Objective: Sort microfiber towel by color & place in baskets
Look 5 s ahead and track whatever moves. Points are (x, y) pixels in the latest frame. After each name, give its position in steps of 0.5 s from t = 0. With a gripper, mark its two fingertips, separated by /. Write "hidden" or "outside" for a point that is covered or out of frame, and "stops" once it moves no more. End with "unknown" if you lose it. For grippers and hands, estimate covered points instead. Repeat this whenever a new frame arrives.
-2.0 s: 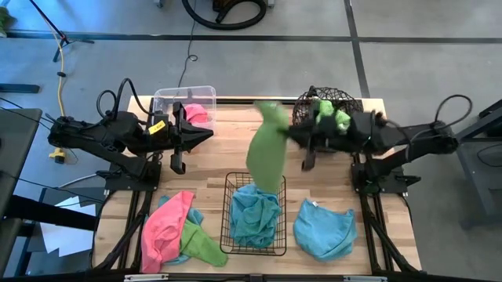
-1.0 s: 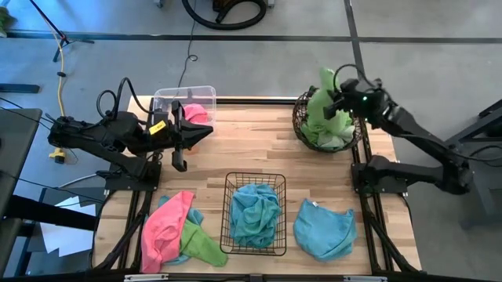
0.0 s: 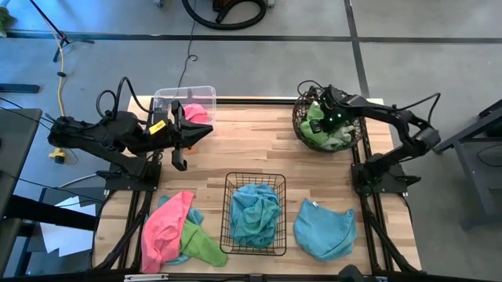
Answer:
pink microfiber towel: (165, 230) (165, 230) (165, 230) (165, 230) (165, 230) (165, 230) (165, 230) (164, 230) (168, 231) (184, 194) (204, 146)
robot's left gripper: (213, 128)/(213, 128) (214, 128)/(214, 128) (214, 128)/(214, 128) (216, 147)/(216, 147) (193, 185)/(193, 189) (173, 203)/(173, 217) (172, 216)/(171, 230) (170, 215)/(170, 227) (168, 228)/(168, 228) (181, 169)/(181, 169) (187, 135)/(187, 135)
robot's right gripper: (323, 133)/(323, 133) (323, 128)/(332, 127) (324, 113)/(335, 112) (309, 105)/(317, 102) (298, 124)/(306, 119) (298, 126)/(306, 121) (298, 127)/(306, 122) (299, 129)/(307, 123) (299, 129)/(308, 123) (301, 127)/(310, 121) (289, 129)/(292, 121)

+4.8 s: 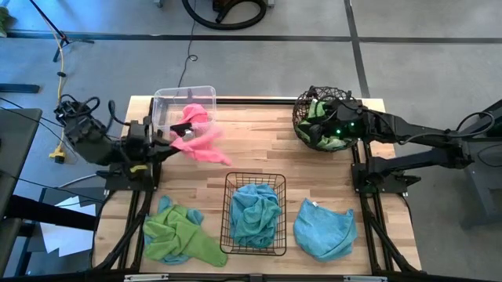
pink microfiber towel: (201, 146) (210, 147) (219, 149) (218, 150) (207, 107) (182, 93) (190, 107) (190, 111) stops
robot's left gripper: (184, 146)/(184, 146) (196, 135)/(196, 135) (211, 137)/(211, 137) (213, 132)/(213, 132) (190, 82)/(190, 82) (178, 64)/(178, 64) (175, 81)/(175, 81) (180, 89)/(180, 89) (189, 108)/(189, 108) (184, 112)/(186, 112) (187, 98)/(196, 99)
robot's right gripper: (298, 126)/(306, 121) (287, 145)/(282, 130) (283, 155)/(279, 138) (283, 155)/(279, 138) (281, 150)/(278, 134) (279, 127)/(281, 112) (279, 123)/(282, 110) (289, 116)/(293, 103) (287, 122)/(292, 110) stops

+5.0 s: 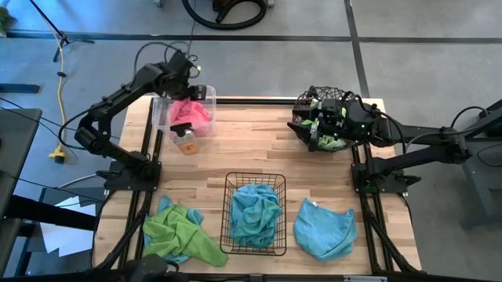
blue microfiber towel: (325, 230) (325, 230) (325, 230) (325, 230) (325, 230) (325, 230) (325, 230) (328, 229) (327, 217) (291, 197) (284, 177)
robot's left gripper: (187, 98)/(196, 99) (193, 93)/(201, 94) (223, 117)/(227, 125) (235, 141)/(234, 151) (224, 145)/(222, 157) (224, 143)/(223, 155) (225, 143)/(224, 155) (224, 139)/(224, 151) (211, 125)/(212, 137) (192, 112)/(193, 124) (204, 129)/(203, 141)
robot's right gripper: (287, 124)/(292, 112) (287, 125)/(292, 113) (300, 152)/(296, 138) (286, 154)/(284, 140) (289, 195)/(292, 189) (325, 240)/(336, 232) (316, 247)/(327, 240) (324, 244)/(331, 237) (338, 227)/(338, 227) (294, 201)/(294, 201) (276, 165)/(276, 165)

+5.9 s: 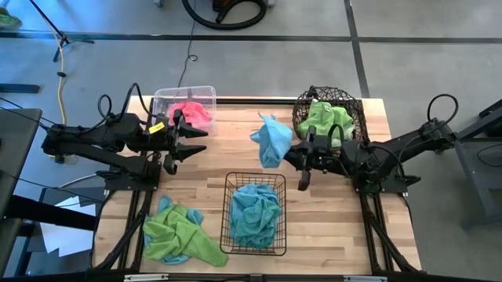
blue microfiber towel: (272, 141) (262, 187) (256, 208) stops
robot's left gripper: (208, 135)/(207, 147) (208, 137)/(206, 149) (208, 138)/(206, 150) (208, 139)/(206, 151) (205, 137)/(203, 149) (205, 137)/(203, 149) (205, 136)/(203, 148) (207, 135)/(206, 147) (208, 138)/(207, 149) (186, 204)/(183, 215) (171, 218)/(169, 229)
robot's right gripper: (276, 150)/(276, 150) (264, 201)/(264, 201) (265, 216)/(265, 216) (264, 222)/(264, 218) (272, 223)/(273, 208) (276, 201)/(277, 185) (282, 169)/(289, 154) (279, 151)/(282, 135) (278, 154)/(281, 136) stops

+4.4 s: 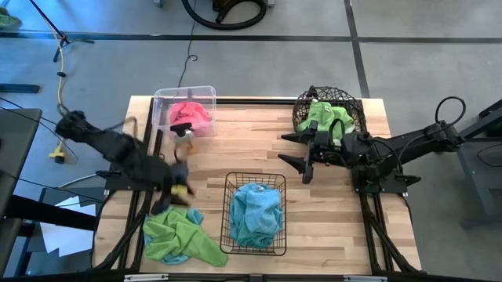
green microfiber towel: (182, 237) (182, 237) (182, 238) (181, 238) (181, 237) (184, 198) (201, 175) (221, 158) (236, 148) (240, 150) (238, 153)
robot's left gripper: (194, 193)/(191, 203) (171, 220)/(169, 231) (169, 222)/(167, 232) (173, 223)/(171, 231) (167, 233)/(167, 234) (170, 200)/(170, 200) (194, 133)/(194, 133) (225, 137)/(225, 137) (227, 139)/(227, 139) (238, 141)/(238, 141) (238, 143)/(238, 143)
robot's right gripper: (278, 155)/(281, 138) (278, 155)/(281, 139) (279, 160)/(283, 144) (279, 160)/(283, 145) (279, 160)/(283, 145) (278, 159)/(282, 144) (280, 152)/(281, 135) (281, 152)/(281, 134) (277, 156)/(278, 138) (250, 152)/(254, 134) (238, 157)/(240, 139)

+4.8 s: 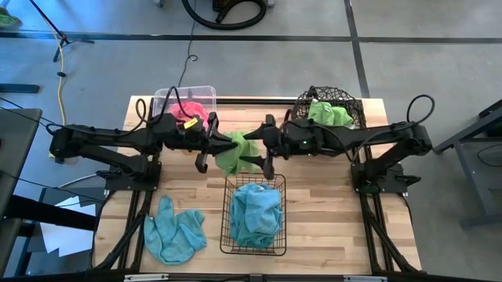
green microfiber towel: (238, 154) (238, 153) (246, 153) (277, 152) (308, 147) (319, 117) (327, 103) (327, 116) (326, 123) stops
robot's left gripper: (238, 143)/(238, 143) (238, 141)/(238, 142) (236, 139)/(235, 146) (214, 128)/(213, 137) stops
robot's right gripper: (241, 158)/(242, 140) (239, 150)/(240, 143) (241, 149)/(241, 149) (278, 147)/(278, 147) (320, 141)/(320, 141) (325, 101)/(325, 101) (329, 78)/(329, 78) (328, 116)/(328, 116) (326, 125)/(329, 125) (325, 103)/(336, 100) (319, 89)/(329, 85)

